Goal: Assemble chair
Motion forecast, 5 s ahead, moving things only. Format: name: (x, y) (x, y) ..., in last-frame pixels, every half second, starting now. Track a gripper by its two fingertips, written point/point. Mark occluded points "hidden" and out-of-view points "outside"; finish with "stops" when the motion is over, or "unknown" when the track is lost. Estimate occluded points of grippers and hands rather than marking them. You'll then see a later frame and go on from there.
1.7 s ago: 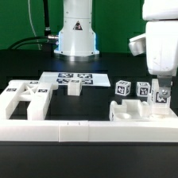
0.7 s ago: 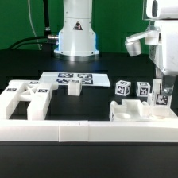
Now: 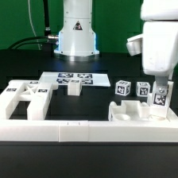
gripper: (163, 93)/(166, 90) (161, 93)/(172, 91) (156, 93)/(172, 92) (153, 92)/(170, 93) (152, 92)/(168, 93) (155, 91)/(164, 94) (157, 91)/(165, 95) (151, 90)/(176, 94) (146, 90)/outside (146, 92)/outside (147, 94)/(175, 88)

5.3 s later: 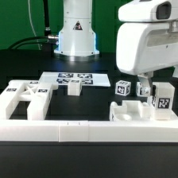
gripper: (152, 94)/(173, 87) (158, 98)/(165, 88) (162, 98)/(161, 88) (167, 98)/(157, 88) (162, 95)/(157, 90) (159, 94)/(158, 90) (156, 93)/(163, 90) (155, 93)/(167, 91) (155, 92)/(172, 93) (156, 91)/(173, 94) (160, 91)/(172, 95)

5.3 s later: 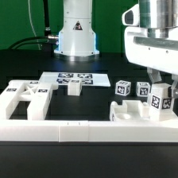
white chair leg: (162, 104) (162, 104) (161, 105) (161, 105) (161, 105) (161, 105) (161, 105) (161, 105) (162, 105) (161, 105) (152, 104)
white chair seat: (139, 114) (139, 114) (139, 114) (139, 114) (139, 114) (139, 114) (139, 114) (139, 114) (139, 114) (139, 113) (132, 112)
gripper: (161, 91)/(172, 95) (152, 90)/outside (145, 91)/outside (145, 93)/outside (153, 93)/(168, 91) (153, 92)/(169, 92) (154, 92)/(170, 94) (155, 91)/(168, 94) (160, 91)/(168, 95) (161, 91)/(163, 95) (160, 91)/(160, 95)

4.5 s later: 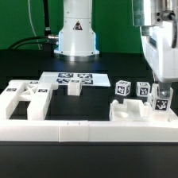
white chair leg: (161, 105) (152, 104) stops
white chair seat: (139, 113) (132, 112) stops
gripper: (161, 91)/(163, 95) (160, 91)/(160, 95) (154, 61)/(158, 66) (150, 53)/(154, 58) (118, 56)/(126, 60) (113, 59)/(127, 62) (108, 62)/(135, 65) (101, 68)/(132, 69) (73, 77)/(102, 77) (66, 81)/(94, 82) (63, 82)/(90, 82)

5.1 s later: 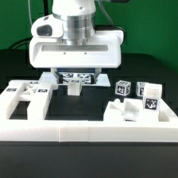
white chair leg: (75, 87) (75, 87) (75, 87) (75, 87) (75, 87) (76, 87) (80, 76) (84, 70) (85, 75) (86, 78) (93, 71)
gripper: (63, 83)/(91, 82) (60, 79)/(86, 80) (59, 81)/(85, 81) (62, 83)/(88, 84) (63, 87)/(89, 88) (70, 88)/(82, 88) (75, 78)/(86, 78) (77, 71)/(89, 72) (78, 72)/(91, 73) (80, 71)/(93, 71) (84, 59)/(99, 59)

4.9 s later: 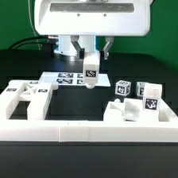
white chair leg: (91, 70) (99, 75) (107, 79) (115, 84) (116, 87) (117, 89) (117, 91) (120, 94) (119, 96) stops
gripper: (84, 58)/(99, 58) (93, 55)/(109, 55) (103, 55)/(119, 56) (109, 65)/(125, 66) (105, 68)/(121, 68) (106, 68)/(122, 69) (110, 73)/(126, 73) (114, 77)/(129, 77) (114, 78)/(129, 79) (102, 74)/(137, 76) (91, 67)/(127, 70)

